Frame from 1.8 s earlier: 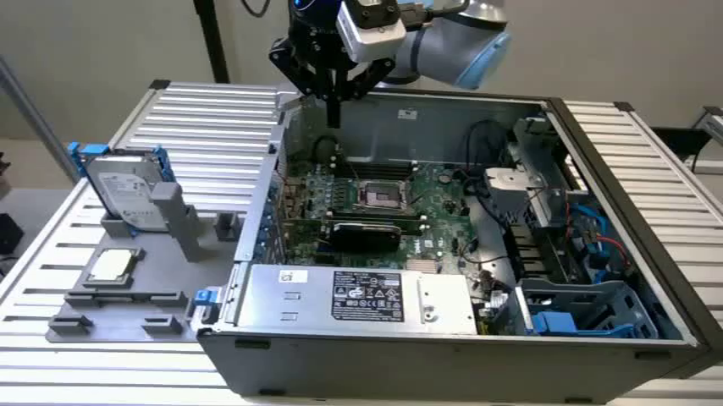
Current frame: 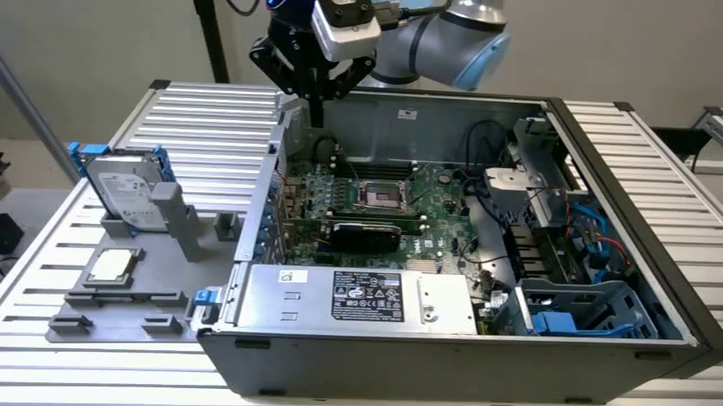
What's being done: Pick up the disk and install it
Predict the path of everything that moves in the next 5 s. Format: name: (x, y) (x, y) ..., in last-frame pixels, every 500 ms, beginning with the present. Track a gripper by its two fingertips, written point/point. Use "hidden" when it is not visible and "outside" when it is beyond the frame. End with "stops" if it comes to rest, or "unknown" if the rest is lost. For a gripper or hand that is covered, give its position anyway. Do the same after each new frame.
gripper: (327, 121)/(326, 121) (307, 120)/(307, 120) (288, 119)/(288, 119) (269, 118)/(268, 118) (250, 116)/(249, 116) (231, 115)/(230, 115) (212, 113)/(211, 113) (193, 112)/(192, 112) (173, 111)/(173, 111) (154, 110)/(154, 110) (135, 109)/(135, 109)

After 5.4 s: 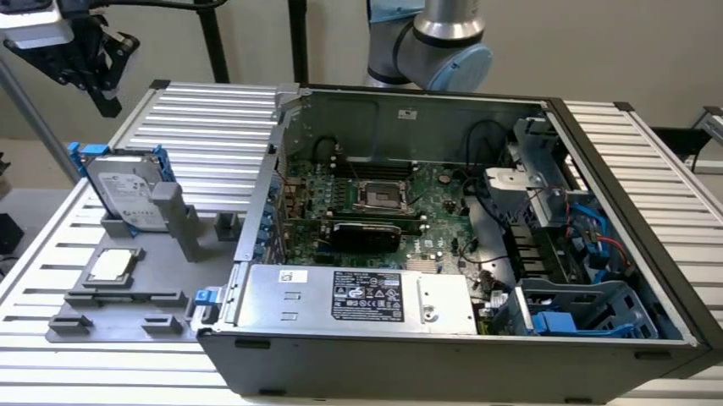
gripper: (120, 109)/(120, 109) (101, 111)/(101, 111) (82, 111)/(82, 111) stops

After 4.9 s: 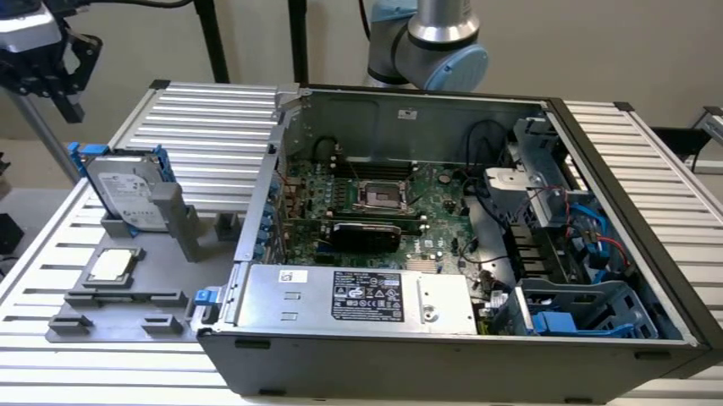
gripper: (78, 115)/(78, 115) (78, 116)/(78, 116) (78, 117)/(78, 117) (78, 118)/(78, 118) (78, 120)/(77, 120) (77, 121)/(76, 121) (76, 123)/(75, 123) (77, 125)/(77, 125) (81, 127)/(81, 127) stops

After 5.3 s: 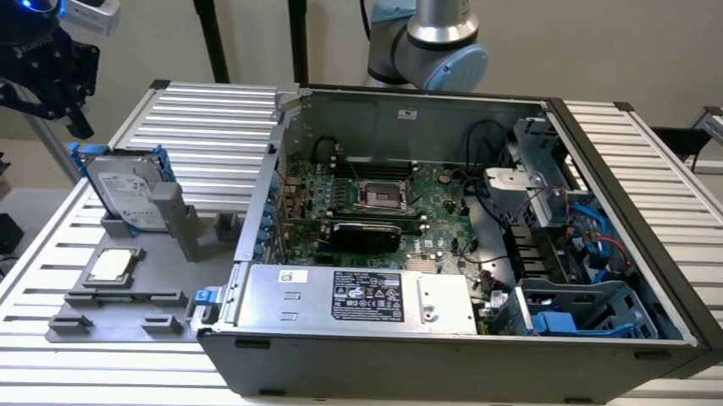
gripper: (85, 131)/(84, 132) (85, 132)/(85, 132) (85, 131)/(85, 132) (85, 131)/(85, 131) (84, 130)/(84, 131) (85, 129)/(84, 129) (85, 129)/(84, 130) (89, 123)/(80, 135) (93, 118)/(75, 140) (95, 120)/(76, 145) (98, 126)/(79, 151)

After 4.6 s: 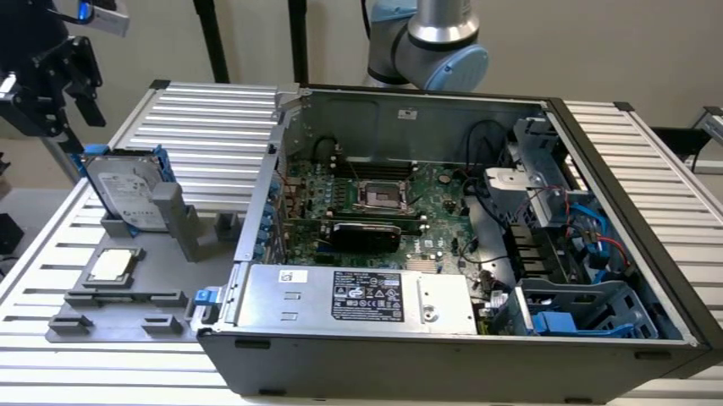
gripper: (96, 121)/(76, 146) (99, 127)/(80, 152) (102, 132)/(83, 158) (105, 138)/(87, 163) (108, 143)/(91, 169) (111, 148)/(94, 174) (114, 154)/(97, 179) (115, 157)/(99, 183) stops

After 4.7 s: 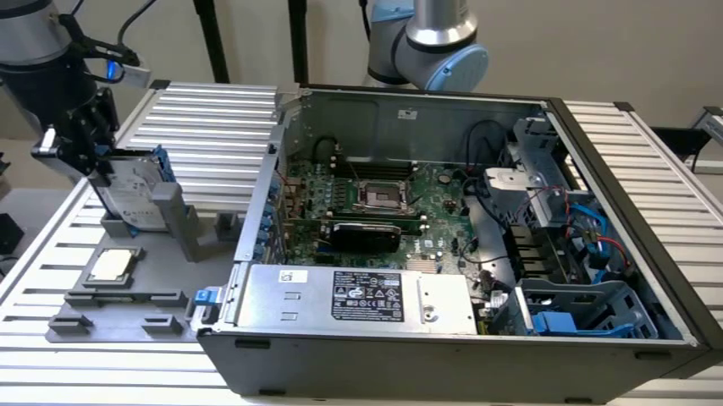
hard disk in blue caddy: (128, 188) (128, 188) (129, 187) (128, 188) (128, 188) (127, 189) (126, 189) (126, 188) (126, 188) (124, 180) (122, 167)
gripper: (114, 161)/(102, 182) (113, 164)/(104, 180) (112, 166)/(105, 178) (112, 167)/(105, 179) (111, 168)/(104, 180) (110, 170)/(103, 182) (110, 170)/(103, 182) (110, 170)/(103, 182) (110, 170)/(103, 182) (106, 162)/(99, 174) (101, 149)/(93, 161)

